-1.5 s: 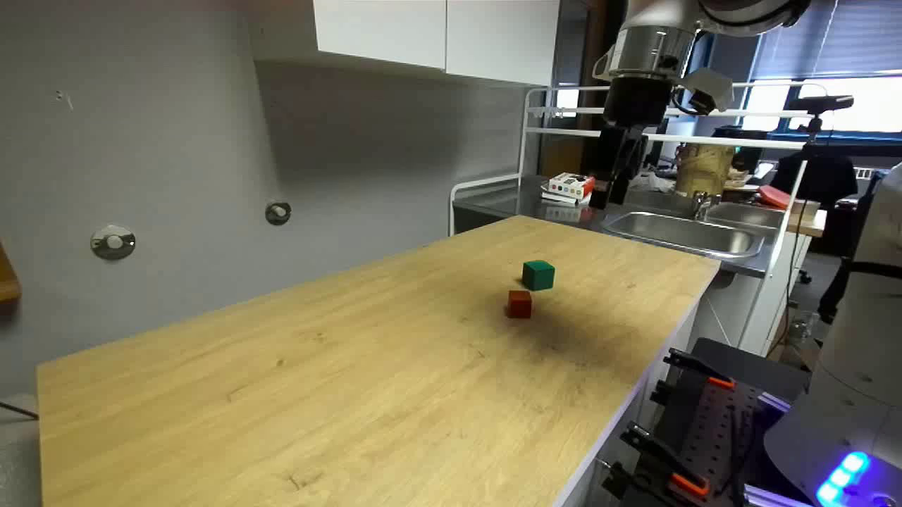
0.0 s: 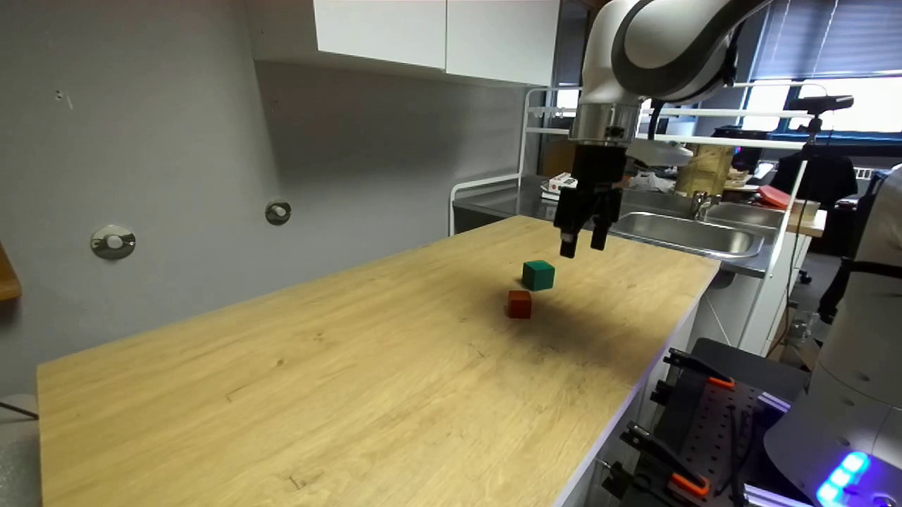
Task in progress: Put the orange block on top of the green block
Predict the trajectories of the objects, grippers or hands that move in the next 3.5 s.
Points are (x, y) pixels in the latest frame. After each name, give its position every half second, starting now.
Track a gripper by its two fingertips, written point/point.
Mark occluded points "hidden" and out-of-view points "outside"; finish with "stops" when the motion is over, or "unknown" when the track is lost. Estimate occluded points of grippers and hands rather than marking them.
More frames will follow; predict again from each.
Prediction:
orange block: (519, 304) (519, 304) (519, 304) (505, 303) (506, 278) (512, 254) (523, 254) (535, 254)
gripper: (595, 248)/(568, 255) (575, 291)/(537, 295) (537, 297)/(497, 298) (517, 310)/(494, 311) (507, 284)/(489, 285) (522, 258)/(505, 257) (543, 255)/(526, 254) (549, 260)/(532, 259)

